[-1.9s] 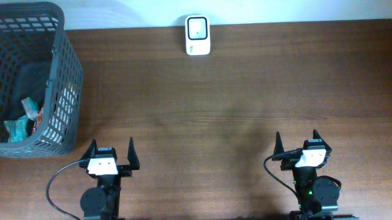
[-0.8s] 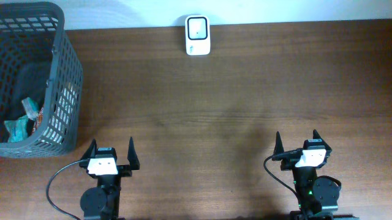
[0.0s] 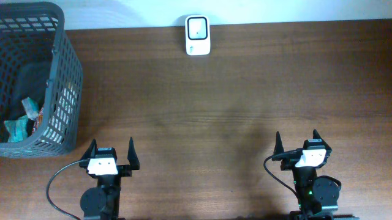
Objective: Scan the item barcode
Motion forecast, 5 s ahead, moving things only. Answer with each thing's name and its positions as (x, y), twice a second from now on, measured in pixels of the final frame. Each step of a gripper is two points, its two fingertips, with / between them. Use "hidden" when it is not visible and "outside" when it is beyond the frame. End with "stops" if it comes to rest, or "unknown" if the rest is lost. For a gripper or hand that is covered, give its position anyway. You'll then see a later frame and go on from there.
small teal and white tissue pack: (30, 108) (30, 108) (30, 108) (30, 108) (30, 108) (47, 90) (90, 44) (131, 44) (171, 74) (205, 98) (216, 99)
left gripper: (94, 139)/(131, 137) (58, 125)/(118, 129) outside outside (22, 107)/(35, 100) (45, 92)/(53, 90) (85, 39)/(91, 46) (98, 16)/(104, 28) (91, 13)/(99, 29) (100, 20)/(110, 36) (168, 67)/(181, 70)

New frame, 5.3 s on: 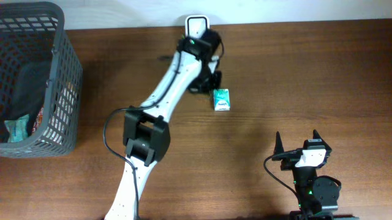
white tube with gold cap: (62, 113) (62, 113) (62, 113) (62, 114) (36, 73) (78, 45) (172, 71) (200, 102) (204, 102) stops
left gripper: (205, 92)/(219, 88) (124, 31)/(131, 45) (62, 82)/(73, 82) (40, 108)/(52, 103) (23, 71)/(29, 64) (69, 35)/(74, 38) (168, 56)/(174, 68) (195, 74)/(203, 79) (113, 9)/(122, 23) (23, 69)/(39, 68) (24, 104)/(41, 99)

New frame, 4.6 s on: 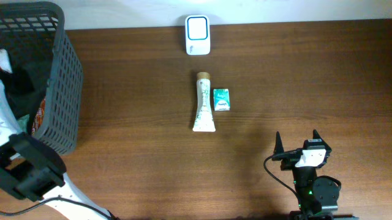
red-orange candy bar: (40, 116) (49, 118) (55, 118) (43, 77) (55, 36) (173, 87) (178, 92) (184, 97) (189, 101) stops
left gripper: (16, 94)/(33, 89) (27, 108)/(43, 102) (38, 118)/(50, 113) (27, 75)/(34, 80) (40, 29)/(46, 40) (158, 90)/(167, 84) (111, 98)/(122, 93) (65, 106)/(78, 103) (25, 119)/(40, 116) (19, 130)/(34, 125) outside

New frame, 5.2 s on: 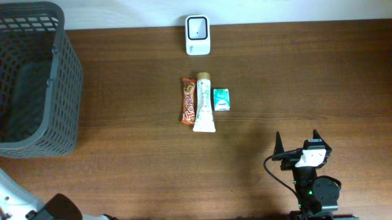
small teal and white tissue pack: (222, 100) (222, 100) (222, 100) (222, 100) (222, 100) (222, 100) (222, 100) (222, 100) (222, 100) (222, 85) hidden
crinkled teal pouch: hidden (133, 17) (144, 34) (164, 80) (169, 98) (169, 101) stops
left gripper: outside (136, 13)/(137, 19) (148, 35)/(149, 41) (162, 83)/(173, 82) (156, 46)/(163, 61) (140, 19)/(145, 43) (135, 18)/(141, 42) stops
right gripper: (278, 131)/(315, 130) (278, 131)/(315, 130) (278, 131)/(315, 130) (278, 131)/(315, 130) (278, 131)/(315, 130) (276, 129)/(314, 125) (294, 103)/(347, 87) (247, 88)/(260, 80) (222, 98)/(225, 89) (224, 88)/(227, 82) (208, 42)/(212, 34)

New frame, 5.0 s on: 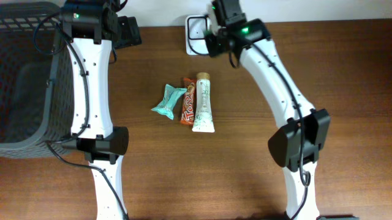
white tube with gold cap: (203, 103) (203, 103) (203, 103) (203, 103) (204, 102) (205, 101) (199, 36) (269, 40) (343, 64) (361, 87) hidden
right gripper: (208, 42)/(212, 34) (194, 32)/(200, 27) (350, 61)/(359, 59) (343, 87)/(353, 82) (213, 82)/(217, 68) (202, 96)/(211, 94) (195, 40)/(203, 37) (263, 38)/(272, 36) (333, 53)/(345, 54) (339, 69)/(352, 74) (354, 90)/(366, 97)

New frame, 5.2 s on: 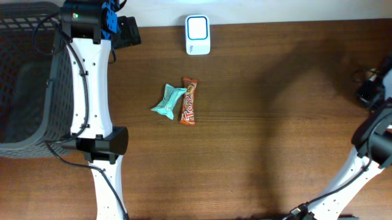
red-orange candy bar: (189, 101) (189, 101) (189, 101) (189, 101) (189, 101) (189, 101) (189, 101) (189, 101) (189, 101) (197, 62) (204, 23)
right gripper: (361, 99)/(372, 108) (364, 92)/(375, 99) (367, 84)/(377, 90) (363, 82)/(374, 88) (370, 94)/(382, 98) (380, 93)/(389, 98) (306, 91)/(314, 95) (190, 94)/(198, 95) (184, 102)/(194, 103) (192, 67)/(200, 66) (200, 29)/(206, 27)

